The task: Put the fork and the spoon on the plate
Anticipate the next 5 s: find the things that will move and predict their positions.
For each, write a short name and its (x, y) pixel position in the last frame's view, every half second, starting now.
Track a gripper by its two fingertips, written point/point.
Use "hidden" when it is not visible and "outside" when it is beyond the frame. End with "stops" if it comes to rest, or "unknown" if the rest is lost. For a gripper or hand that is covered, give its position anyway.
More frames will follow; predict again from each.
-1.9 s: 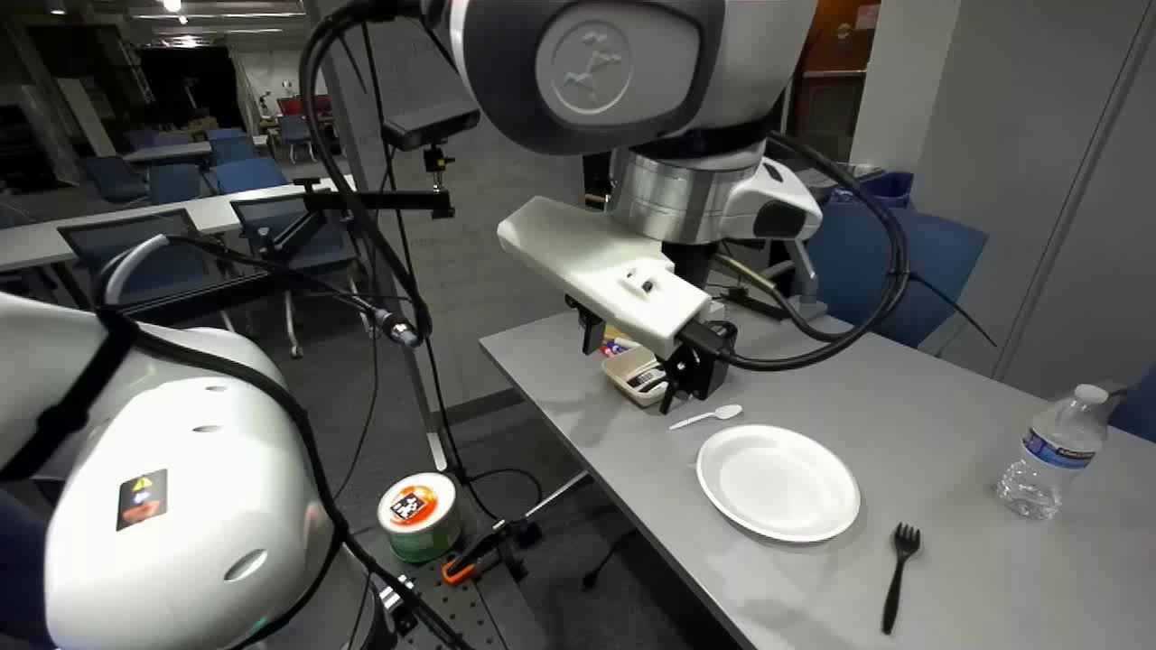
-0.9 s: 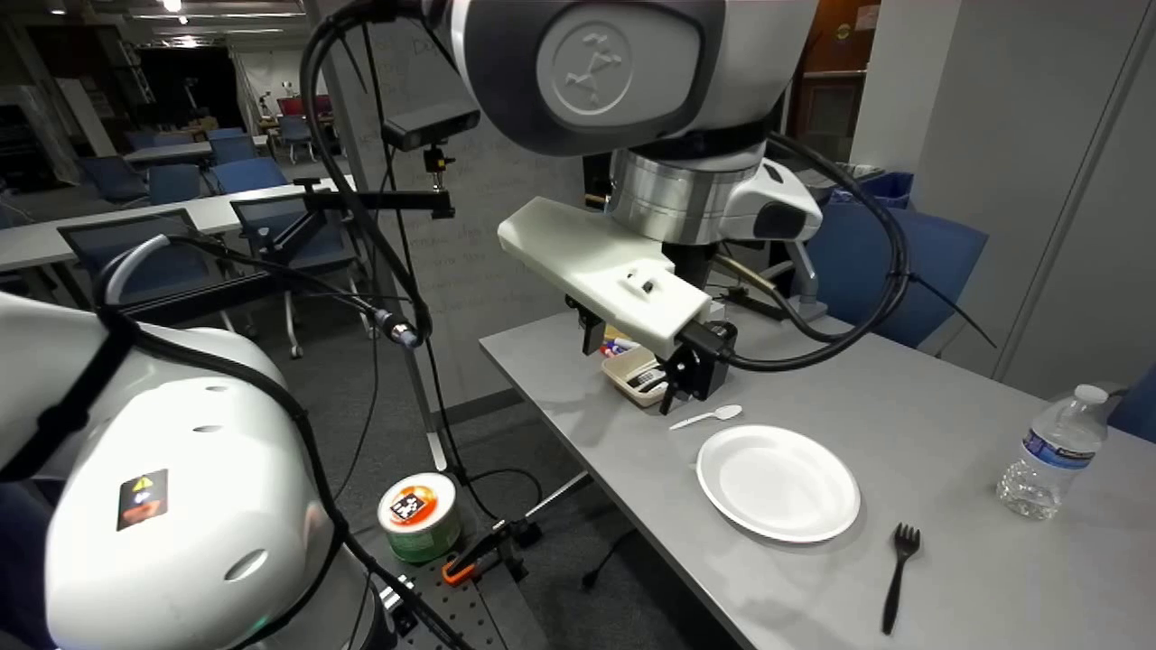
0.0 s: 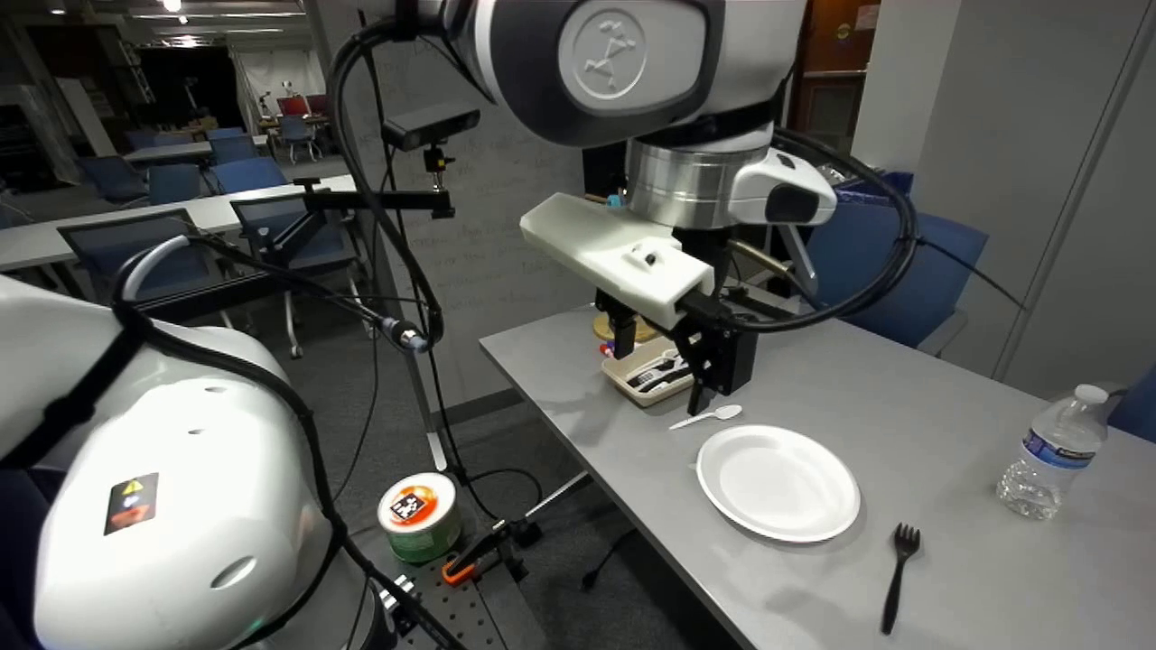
gripper: (696, 410)/(627, 359) (766, 404)/(690, 364) (822, 403)/(739, 366) (823, 404)/(740, 366) (852, 436)/(764, 392) (897, 468)/(801, 427) (940, 462)/(843, 433) (943, 467)/(849, 441) (940, 468)/(847, 442) (919, 487)/(831, 461) (941, 516)/(850, 489)

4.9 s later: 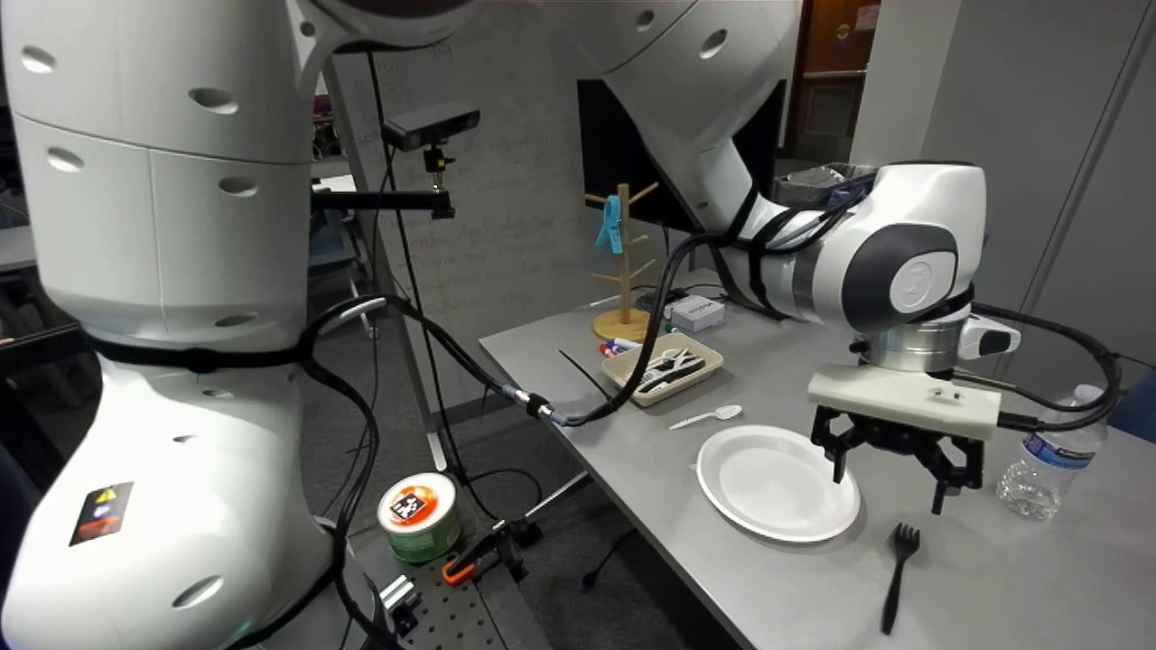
black plastic fork: (899, 574) (899, 574) (899, 574) (899, 574) (899, 574) (899, 574) (897, 563) (893, 550) (863, 507) (830, 493) (806, 493)
gripper: (933, 509)/(842, 482) (950, 529)/(860, 503) (952, 528)/(867, 505) (966, 533)/(882, 511) (958, 547)/(876, 524) (947, 562)/(875, 540) (923, 560)/(897, 552) (912, 536)/(906, 534) (875, 483)/(870, 482) (840, 472)/(835, 471) (819, 475)/(815, 474)

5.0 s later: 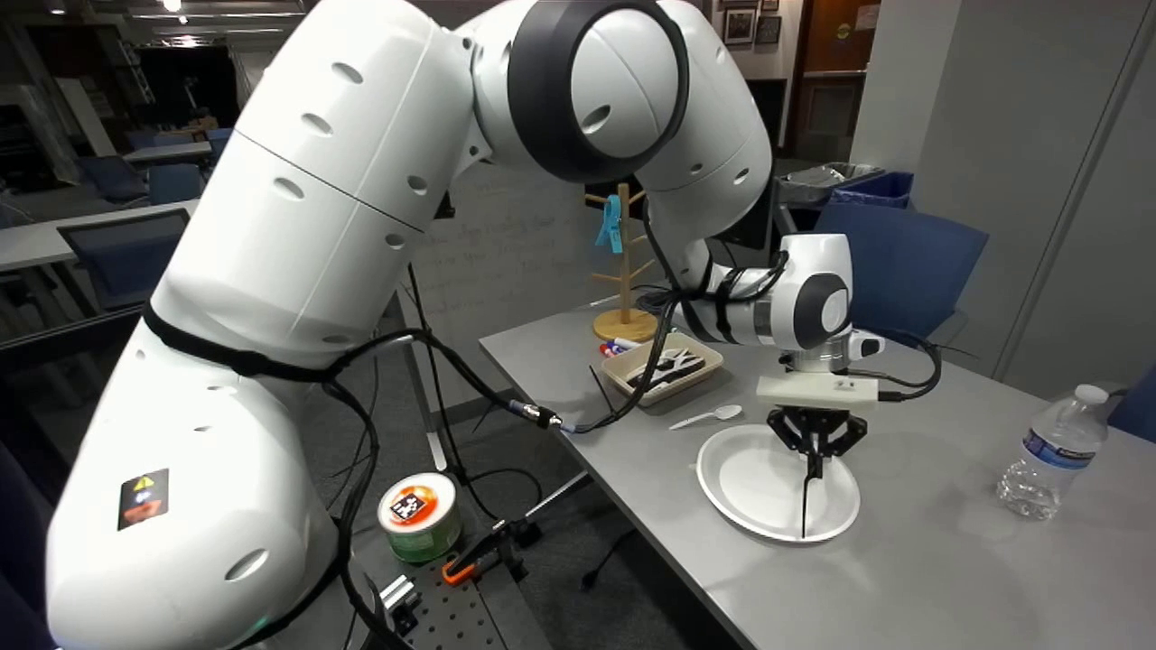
gripper: (819, 475)/(815, 474) (802, 482)/(795, 481) (813, 485)/(769, 477) (814, 476)/(751, 464) (796, 452)/(736, 443) (780, 430)/(724, 425) (761, 425)/(708, 422) (750, 414)/(699, 414) (746, 408)/(696, 409) (746, 407)/(696, 408) (731, 381)/(684, 382)

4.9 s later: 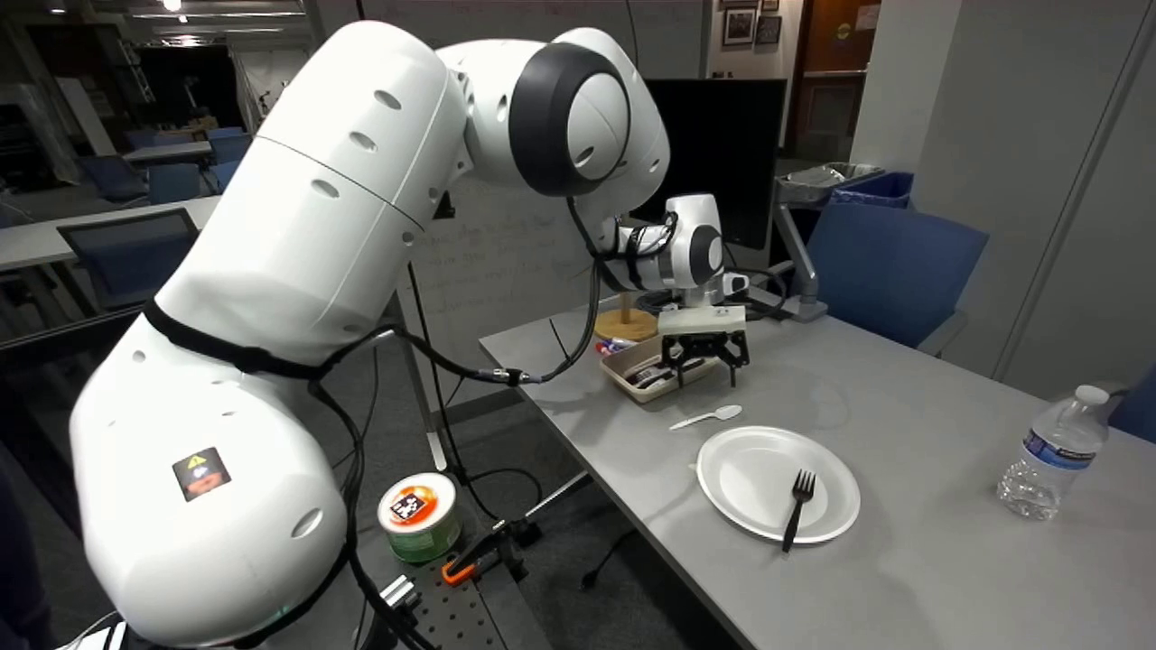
gripper: (732, 383)/(685, 384) (736, 368)/(689, 372) (754, 368)/(707, 368) (766, 393)/(718, 387) (766, 393)/(718, 387) (753, 392)/(708, 383) (723, 380)/(681, 368) (702, 393)/(664, 378) (703, 410)/(667, 392) stops

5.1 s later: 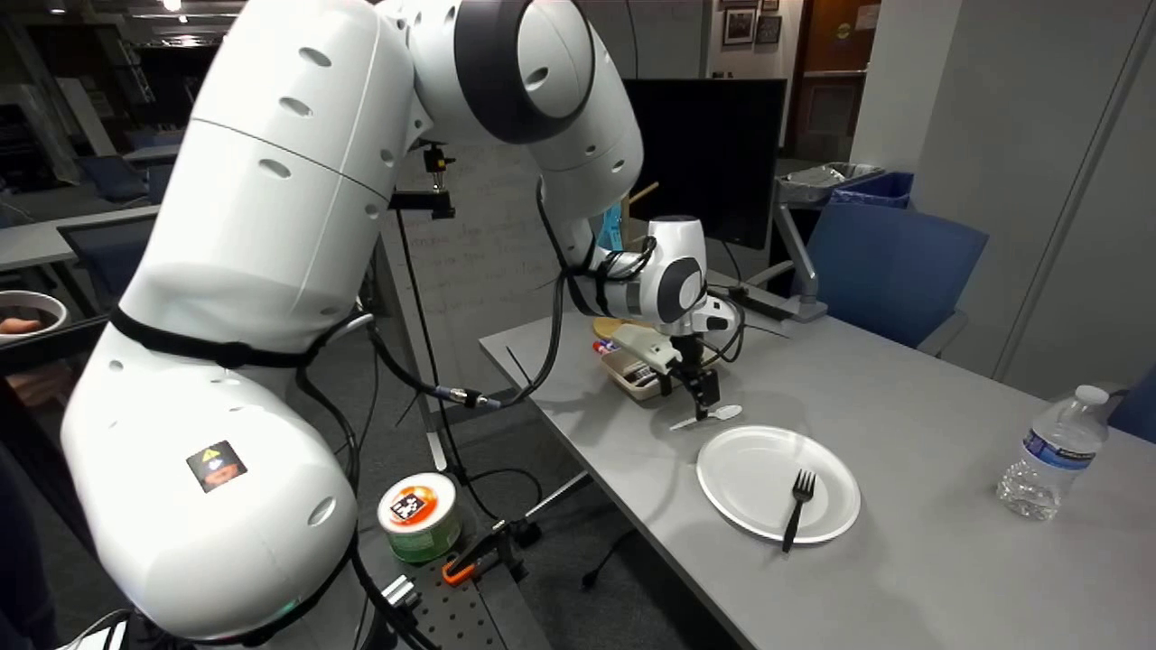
white plastic spoon: (710, 417) (710, 417) (710, 417) (709, 416) (713, 406) (719, 393) (735, 384) (739, 405) (751, 428) (734, 440) (720, 448)
gripper: (700, 416)/(668, 395) (707, 419)/(676, 396) (709, 425)/(679, 401) (703, 427)/(683, 411) (696, 420)/(693, 417) (703, 406)/(701, 404) (729, 385)/(726, 383) (727, 412)/(725, 410) (743, 433)/(740, 431) (719, 450)/(716, 447) (712, 454)/(710, 451)

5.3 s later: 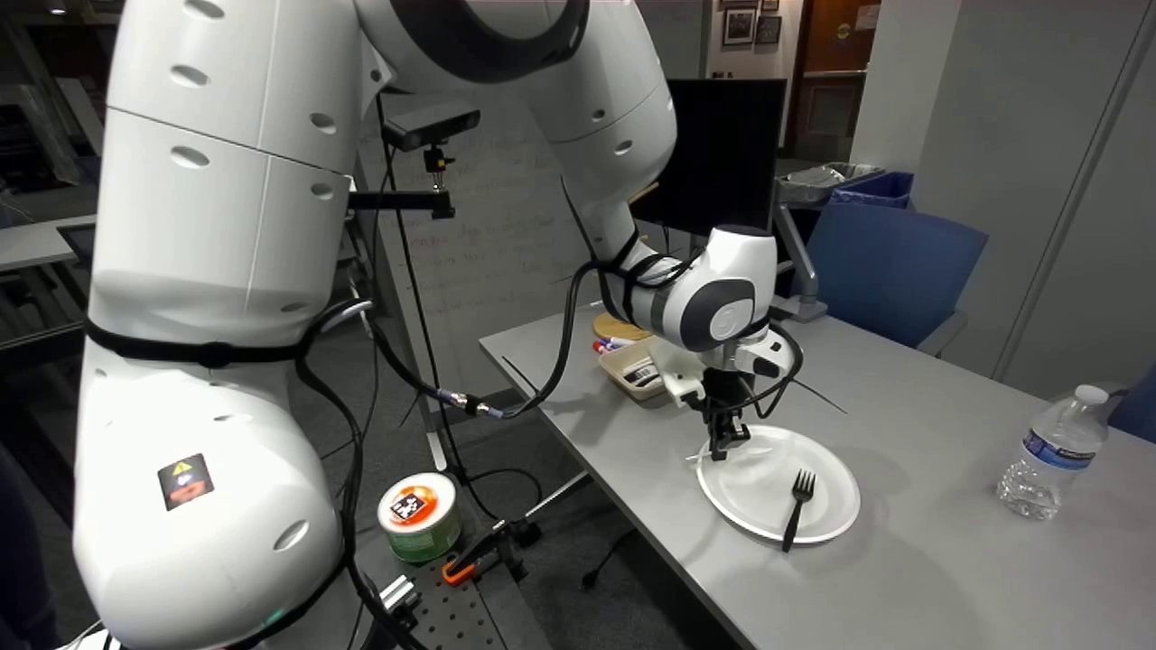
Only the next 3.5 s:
gripper: (718, 458)/(716, 455) (724, 466)/(711, 443) (737, 458)/(713, 421) (767, 432)/(731, 399) (780, 420)/(737, 386) (771, 414)/(727, 376) (753, 413)/(711, 369) (752, 414)/(710, 370)

